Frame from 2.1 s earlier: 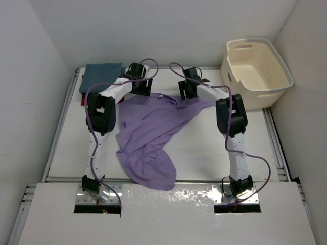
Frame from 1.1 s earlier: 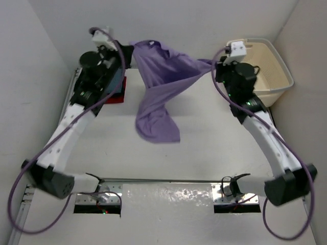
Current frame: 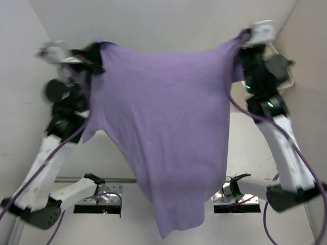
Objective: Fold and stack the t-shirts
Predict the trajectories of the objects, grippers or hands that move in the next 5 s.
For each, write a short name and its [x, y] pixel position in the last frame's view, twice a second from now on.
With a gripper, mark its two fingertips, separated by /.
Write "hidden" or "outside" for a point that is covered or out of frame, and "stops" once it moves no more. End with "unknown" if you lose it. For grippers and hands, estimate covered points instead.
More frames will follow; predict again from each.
purple t-shirt: [168, 122] [178, 125] [179, 121] [178, 122] [169, 126] [165, 129] [165, 129] [170, 126] [170, 121] stops
robot's left gripper: [102, 42]/[103, 41] [119, 100]/[136, 96] [140, 87]/[156, 86] [143, 102]/[158, 101] [118, 133]/[134, 127] [126, 106]/[142, 100] [140, 94]/[155, 91] [147, 81]/[160, 77] [148, 73]/[156, 67] [137, 60]/[149, 54] [129, 135]/[144, 129]
robot's right gripper: [243, 33]/[244, 33] [192, 93]/[206, 86] [205, 110]/[222, 109] [204, 123]/[221, 123] [187, 110]/[202, 107] [197, 123]/[212, 119] [204, 133]/[221, 132] [212, 136]/[229, 137] [210, 129]/[227, 130] [216, 114]/[234, 116] [217, 140]/[235, 143]

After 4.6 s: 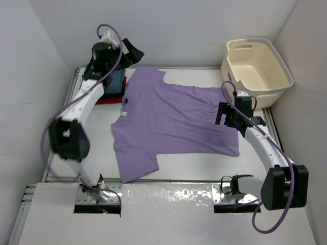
robot's left gripper: [131, 61]/[144, 55] [129, 139]/[143, 133] [126, 127]/[139, 120] [124, 125]/[138, 118] [119, 161]/[135, 152] [124, 180]/[137, 173] [126, 180]/[133, 177] [131, 176]/[132, 176] stops
robot's right gripper: [217, 120]/[236, 123] [214, 140]/[232, 142] [217, 133]/[234, 137] [218, 127]/[235, 131] [227, 131]/[245, 139] [226, 135]/[243, 143] [227, 135]/[244, 144] [228, 142]/[244, 152] [230, 149]/[240, 157] [234, 155]/[235, 156] [231, 157]/[236, 160]

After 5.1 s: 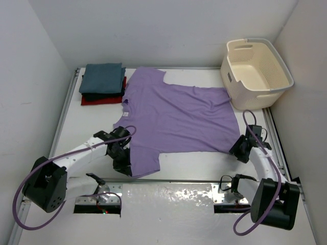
purple t-shirt: [173, 120] [173, 120] [173, 121] [176, 124] [177, 115] [177, 110] [177, 109] [177, 108] [177, 108] [174, 122] [173, 136]
robot's left gripper: [131, 175]/[132, 175] [131, 177]/[132, 177] [131, 177]/[132, 177] [137, 172]/[138, 172] [136, 112]/[137, 112] [130, 97]/[131, 97] [134, 92]/[135, 92] [131, 89]/[146, 85] [133, 108]/[147, 104] [128, 129]/[141, 122] [115, 160]/[130, 148]
robot's right gripper: [231, 153]/[237, 158] [232, 150]/[238, 155] [237, 156]/[238, 156] [236, 161]/[237, 161] [238, 143]/[238, 144] [239, 133]/[240, 133] [237, 126]/[238, 126] [232, 114]/[245, 121] [218, 124]/[234, 129] [218, 136]/[234, 142] [221, 155]/[238, 163]

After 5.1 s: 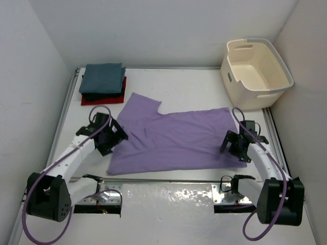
purple t-shirt: [173, 140] [173, 140] [173, 140] [173, 140] [173, 140] [173, 140] [173, 140] [173, 140] [173, 140] [175, 143] [177, 148]
robot's left gripper: [113, 151]/[127, 139] [123, 92]/[138, 86] [131, 88]/[146, 85] [131, 94]/[141, 93] [136, 94]/[137, 94] [134, 92]/[135, 92] [134, 95]/[135, 95] [134, 95]/[135, 95] [134, 96]/[135, 96] [131, 112]/[131, 112] [125, 138]/[126, 138]
robot's right gripper: [222, 151]/[239, 159] [225, 115]/[242, 121] [222, 111]/[240, 116] [223, 112]/[240, 117] [222, 111]/[240, 116] [220, 106]/[236, 111] [221, 103]/[232, 108] [224, 108]/[229, 111] [227, 111]/[227, 111] [231, 114]/[232, 114] [234, 121]/[234, 121]

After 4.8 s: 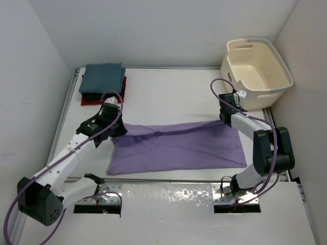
purple t-shirt: [177, 147] [177, 149] [177, 150] [177, 150] [177, 150] [177, 150] [177, 150] [177, 150] [176, 147] [175, 138] [174, 130]
robot's left gripper: [125, 130]/[126, 130] [125, 159]/[126, 158] [118, 168]/[136, 161] [134, 144]/[150, 139] [140, 149]/[157, 146] [146, 159]/[162, 158] [162, 162]/[177, 166] [138, 152]/[156, 150] [145, 136]/[159, 129] [170, 83]/[182, 79] [175, 79]/[184, 74]
robot's right gripper: [233, 118]/[234, 118] [234, 127]/[235, 127] [230, 135]/[245, 140] [210, 126]/[227, 130] [204, 131]/[220, 134] [205, 132]/[221, 135] [205, 132]/[221, 135] [207, 128]/[224, 131] [209, 133]/[225, 137] [190, 152]/[205, 152] [168, 169]/[179, 163]

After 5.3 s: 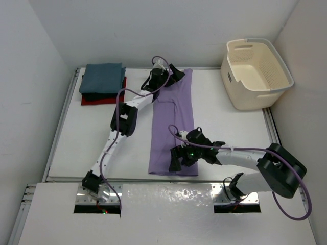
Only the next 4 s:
purple t-shirt: [174, 125] [173, 124] [173, 123] [173, 123] [173, 122] [173, 121] [173, 110] [173, 104] [173, 102]
robot's left gripper: [173, 79]/[183, 74] [155, 67]/[168, 61] [144, 147]/[160, 143] [144, 174]/[155, 171] [152, 174]/[154, 173] [159, 163]/[160, 163] [157, 136]/[158, 136] [159, 108]/[160, 108] [159, 101]/[159, 101]
robot's right gripper: [169, 170]/[181, 163] [173, 152]/[187, 142] [188, 172]/[201, 162] [187, 177]/[200, 170] [191, 174]/[196, 172] [195, 167]/[195, 167] [195, 138]/[195, 138] [193, 114]/[193, 114] [190, 106]/[191, 106]

